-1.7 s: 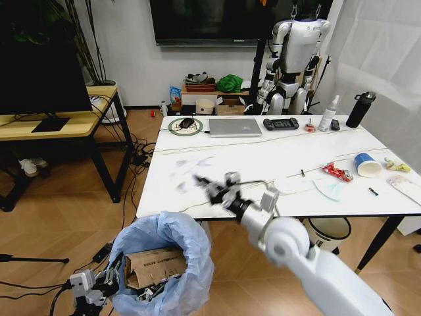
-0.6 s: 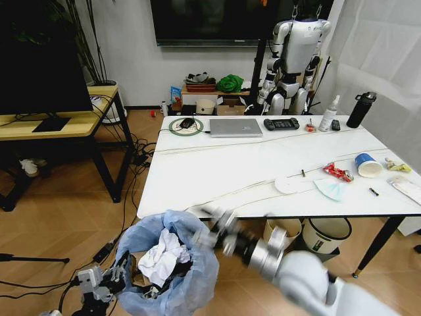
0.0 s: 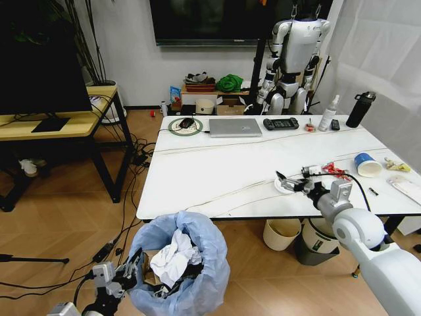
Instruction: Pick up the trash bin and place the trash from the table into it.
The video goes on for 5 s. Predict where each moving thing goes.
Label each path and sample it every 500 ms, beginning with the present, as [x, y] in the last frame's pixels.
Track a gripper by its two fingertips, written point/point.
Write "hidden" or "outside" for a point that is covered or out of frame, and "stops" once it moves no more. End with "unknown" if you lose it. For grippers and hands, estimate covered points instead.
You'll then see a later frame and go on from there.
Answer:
trash bin with blue liner: [178, 265] [177, 264] [176, 264] [174, 263] [175, 262] [177, 264] [180, 269] [181, 274] [182, 282] [187, 288] [186, 288]
crumpled white paper: [175, 258] [173, 257] [171, 256] [170, 255] [170, 254] [174, 258] [180, 264] [185, 272] [186, 281] [189, 288] [189, 288]
round white lid: [286, 185] [286, 184] [285, 183] [285, 182] [225, 187] hidden hidden hidden hidden hidden hidden
robot's left gripper: [139, 250]/[139, 250] [137, 249]/[137, 249] [135, 249]/[135, 249] [134, 248]/[134, 248] [134, 248]/[134, 248] [135, 245]/[135, 245] [139, 247]/[139, 247] [144, 258]/[144, 258] [147, 267]/[147, 267] [151, 273]/[151, 273] [150, 273]/[150, 273]
robot's right gripper: [303, 171]/[280, 175] [291, 185]/[271, 190] [283, 187]/[274, 189] [277, 186]/[277, 186] [231, 177]/[231, 178] [170, 245]/[170, 245] [203, 220]/[194, 231] [286, 193]/[266, 203] [319, 236]/[295, 240] [308, 249]/[286, 251] [309, 248]/[286, 250]

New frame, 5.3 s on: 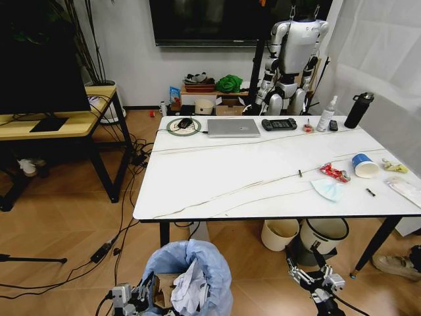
flat white plastic package: [410, 193] [403, 194] [393, 195] [379, 195] [365, 195] [351, 195] [334, 195] [317, 195] [305, 196] [300, 196] [300, 196]
small black battery: [370, 192] [360, 192] [349, 192] [335, 192] [320, 192] [306, 192] [288, 193] [271, 193] [259, 193] [255, 192] [255, 192]
light blue face mask: [327, 190] [318, 190] [306, 190] [292, 190] [278, 191] [264, 191] [246, 191] [229, 192] [217, 191] [212, 191] [212, 191]
blue paper cup: [365, 166] [356, 166] [345, 166] [332, 166] [319, 166] [306, 166] [290, 166] [274, 167] [262, 166] [258, 166] [258, 166]
robot's left gripper: [151, 274]/[151, 274] [152, 274]/[152, 274] [153, 274]/[153, 274] [153, 275]/[153, 275] [153, 275]/[153, 275] [153, 275]/[154, 275] [154, 275]/[154, 275] [155, 275]/[155, 275] [156, 274]/[156, 274] [153, 278]/[153, 278] [139, 273]/[139, 273]
robot's right gripper: [311, 248]/[289, 249] [312, 247]/[290, 249] [314, 247]/[292, 249] [315, 247]/[293, 249] [316, 247]/[294, 249] [316, 247]/[294, 249] [317, 246]/[295, 248] [321, 241]/[300, 244] [330, 228]/[310, 231] [329, 207]/[309, 213] [324, 201]/[305, 209]

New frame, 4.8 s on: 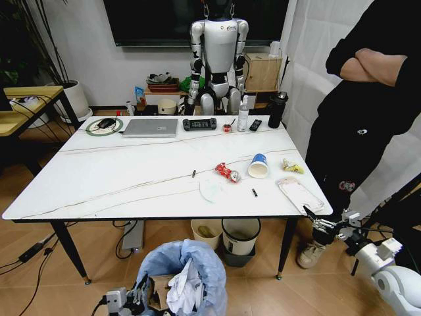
trash bin with blue liner: [181, 287] [176, 283] [175, 282] [176, 280] [180, 278] [186, 276] [194, 274] [203, 272] stops
crumpled white paper: [185, 287] [179, 282] [179, 281] [180, 279] [184, 277] [190, 276] [197, 273] [204, 270] [208, 266] stops
flat white plastic package: [300, 196] [300, 196] [301, 194] [302, 193] [302, 193] [304, 187] [304, 177] [301, 169] [294, 163] [270, 168] [221, 201]
robot's left gripper: [144, 276]/[144, 276] [139, 272]/[139, 272] [139, 270]/[139, 270] [139, 269]/[140, 269] [143, 267]/[143, 267] [148, 265]/[148, 265] [157, 263]/[157, 263] [165, 259]/[165, 259] [170, 255]/[170, 255] [169, 257]/[169, 257] [168, 258]/[168, 258]
robot's right gripper: [327, 201]/[306, 209] [322, 201]/[303, 210] [314, 199]/[302, 205] [309, 201]/[309, 202] [306, 201]/[306, 201] [308, 195]/[308, 195] [311, 180]/[311, 180] [309, 171]/[309, 171] [304, 165]/[304, 166] [286, 172]/[286, 172] [242, 198]/[242, 198]

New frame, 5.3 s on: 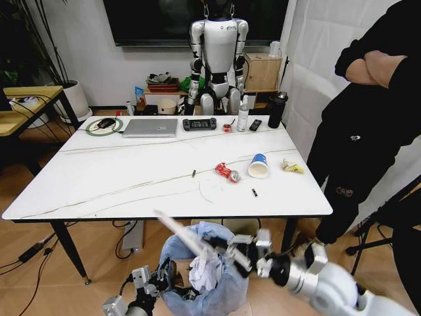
trash bin with blue liner: [204, 270] [201, 270] [200, 271] [195, 272] [189, 273] [186, 273] [187, 273] [187, 271] [189, 270] stops
crumpled white paper: [205, 268] [203, 267] [202, 268] [198, 269] [192, 271] [190, 271] [191, 270] [191, 269] [192, 267] stops
flat white plastic package: [185, 235] [182, 262] [189, 268] [188, 273] [182, 276] [180, 275] [180, 275] [180, 273] [181, 272] stops
small black battery: [255, 192] [255, 192] [255, 192] [255, 192] [255, 192] [255, 192] [255, 192] [252, 192] [215, 197] [176, 248] hidden
robot's left gripper: [167, 259]/[167, 259] [165, 259]/[166, 259] [165, 260]/[165, 260] [154, 267]/[154, 267] [147, 265]/[147, 265] [149, 264]/[149, 264] [149, 264]/[149, 264] [149, 263]/[149, 263] [151, 262]/[151, 262] stops
robot's right gripper: [218, 225]/[218, 225] [197, 262]/[197, 263] [205, 264]/[203, 273] [246, 178]/[229, 189] [264, 184]/[244, 191] [263, 192]/[246, 196] [258, 194]/[252, 196] [254, 194]/[254, 194] [211, 198]/[211, 198] [185, 253]/[185, 253] [197, 220]/[188, 234]

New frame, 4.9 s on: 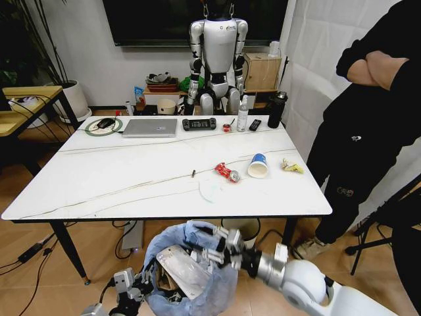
light blue face mask: [212, 191] [212, 191] [212, 191] [212, 191] [210, 192] [205, 182] [183, 209] [174, 250] [186, 256] [197, 262] [199, 265]
robot's right gripper: [195, 235]/[188, 247] [220, 186]/[200, 195] [227, 190]/[208, 195] [220, 190]/[205, 194] [213, 192]/[208, 193] [206, 184]/[206, 184] [185, 203]/[185, 203] [175, 253]/[175, 253] [191, 249]/[181, 265] [214, 236]/[196, 263] [250, 187]/[229, 197]

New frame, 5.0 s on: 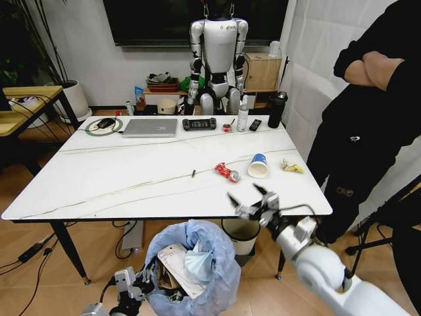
blue paper cup: [258, 166] [258, 166] [258, 166] [259, 166] [229, 194] [191, 230] [177, 254] [185, 254] stops
robot's right gripper: [250, 187]/[229, 197] [279, 173]/[258, 176] [275, 168]/[260, 170] [270, 165]/[266, 165] [267, 165]/[267, 165] [210, 193]/[210, 193] [190, 245]/[190, 246] [211, 239]/[201, 253] [262, 174]/[240, 182] [293, 158]/[273, 162] [305, 162]/[286, 167]

